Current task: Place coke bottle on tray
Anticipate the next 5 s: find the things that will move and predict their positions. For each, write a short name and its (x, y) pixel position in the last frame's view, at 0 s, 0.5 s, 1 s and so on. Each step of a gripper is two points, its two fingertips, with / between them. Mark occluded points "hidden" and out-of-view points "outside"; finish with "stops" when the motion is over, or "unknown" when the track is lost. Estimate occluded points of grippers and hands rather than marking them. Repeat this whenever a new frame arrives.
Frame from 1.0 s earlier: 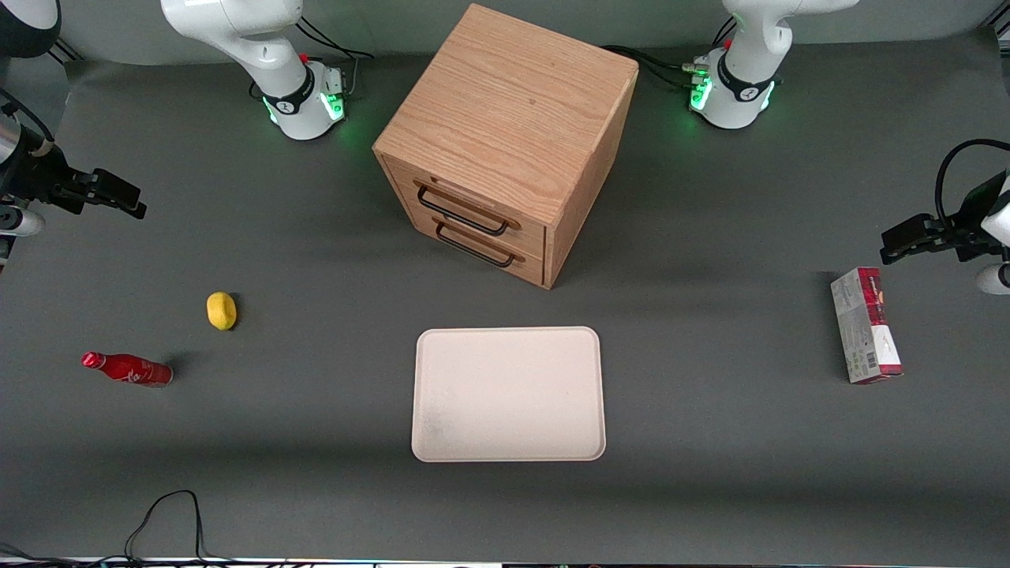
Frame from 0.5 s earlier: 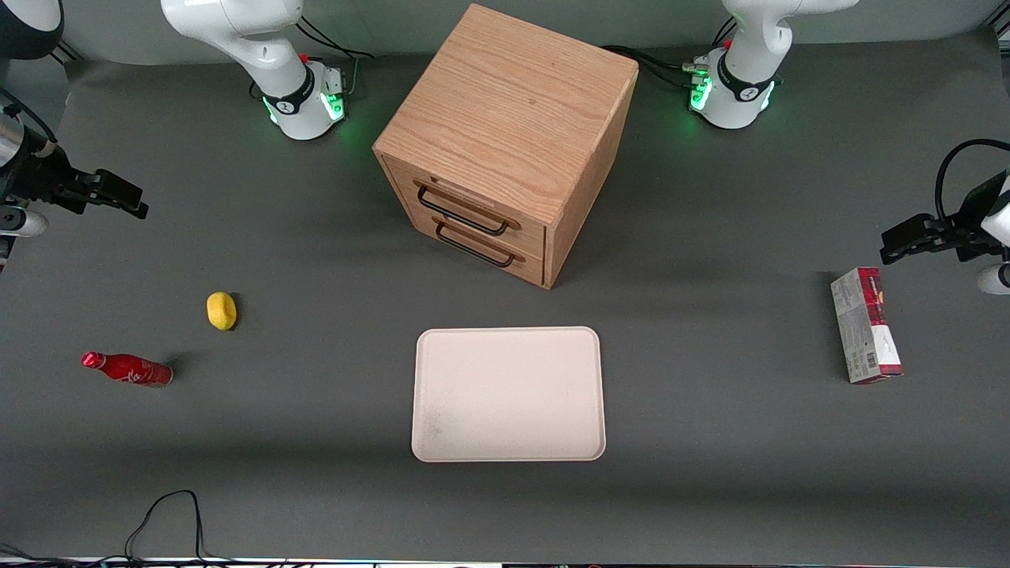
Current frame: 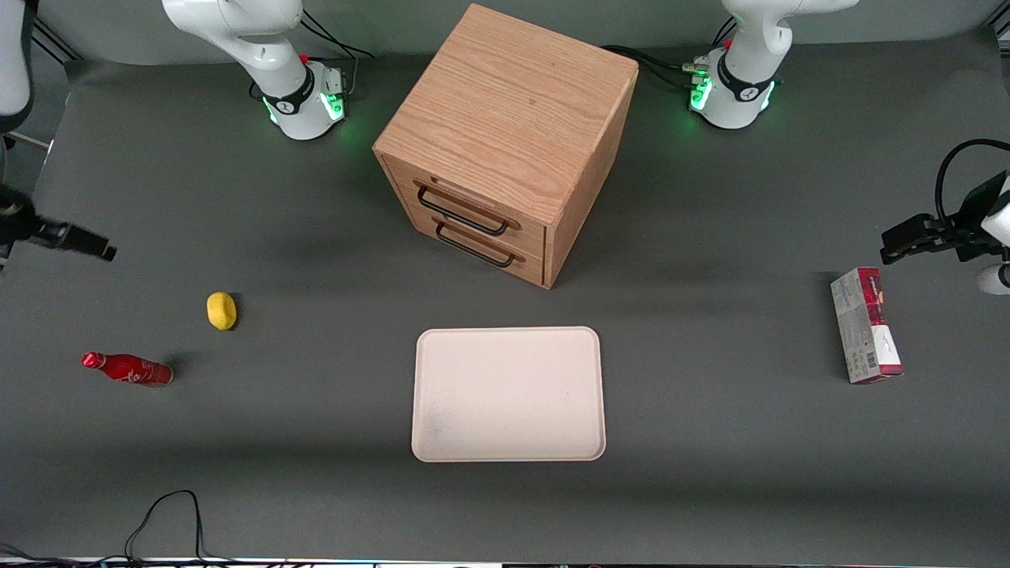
red coke bottle: (131, 369) (131, 369) (131, 369) (131, 369) (131, 369) (123, 369) (110, 348) (161, 321) (304, 338) (379, 377) (419, 395)
gripper: (58, 246)/(111, 257) (4, 333)/(58, 338) (53, 365)/(97, 369) (88, 363)/(128, 367) (102, 366)/(123, 368) (100, 372)/(118, 373) (56, 340)/(78, 343) (121, 311)/(144, 315) (269, 320)/(291, 324) (360, 368)/(380, 372) (400, 386)/(419, 389)

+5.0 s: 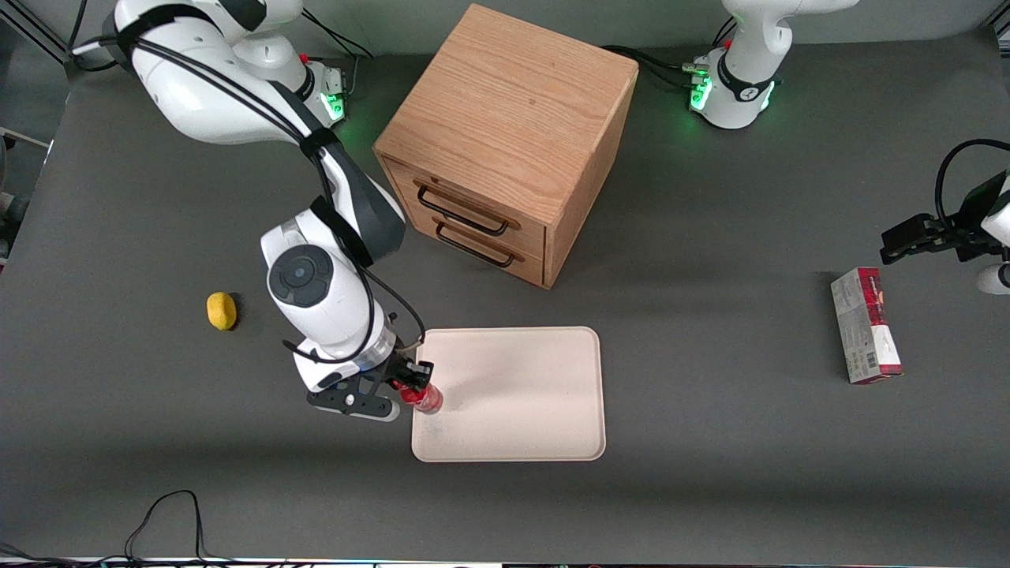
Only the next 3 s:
red coke bottle: (418, 394) (428, 415) stops
gripper: (399, 385)/(418, 388) (406, 405)/(424, 408) (389, 409)/(434, 415) (326, 382)/(380, 387) (152, 274)/(212, 277) (105, 226)/(161, 233) unknown

